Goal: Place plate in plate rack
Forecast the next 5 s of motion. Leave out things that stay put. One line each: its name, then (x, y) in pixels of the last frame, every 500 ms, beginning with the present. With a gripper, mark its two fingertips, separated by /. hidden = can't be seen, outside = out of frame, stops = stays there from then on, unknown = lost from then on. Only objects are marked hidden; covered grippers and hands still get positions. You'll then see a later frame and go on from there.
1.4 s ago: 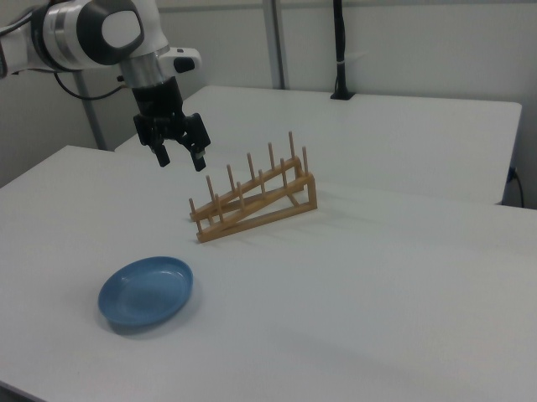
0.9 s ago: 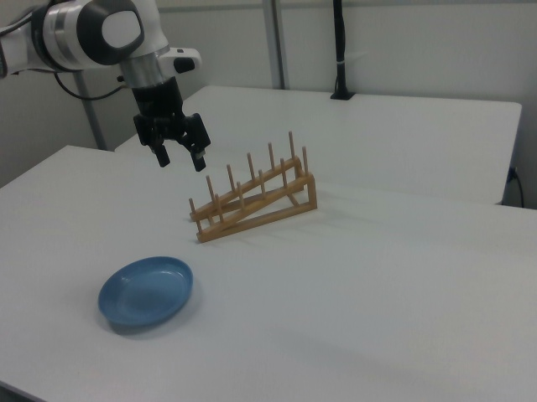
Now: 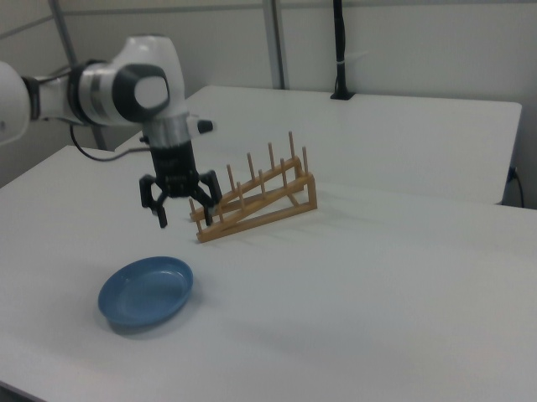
blue plate: (146, 291) (146, 291) (147, 281) (148, 264) (149, 248) (182, 187) (215, 125) (233, 112) (243, 125) (249, 141) (248, 160)
gripper: (208, 223)/(167, 225) (214, 276)/(183, 279) (200, 290)/(185, 291) (194, 290)/(192, 290) (195, 237)/(192, 237) (196, 169)/(194, 169) (234, 118)/(232, 117) (260, 126)/(258, 126) (262, 134)/(261, 134) (265, 137)/(263, 137) (266, 144)/(258, 145)

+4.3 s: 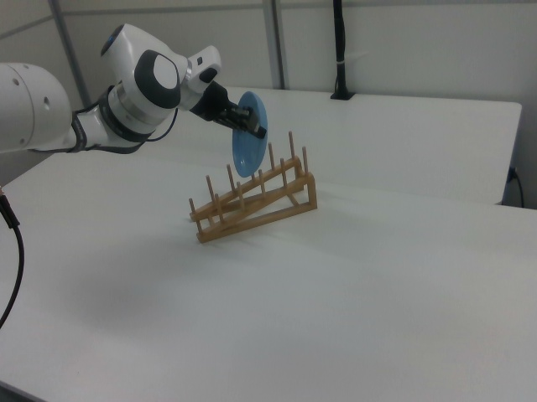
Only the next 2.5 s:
blue plate: (249, 135) (249, 154) (248, 165) stops
gripper: (264, 135)/(263, 135) (265, 143)/(261, 144) (268, 143)/(254, 146) (262, 142)/(240, 141) (221, 160)/(197, 155) (195, 169)/(162, 163)

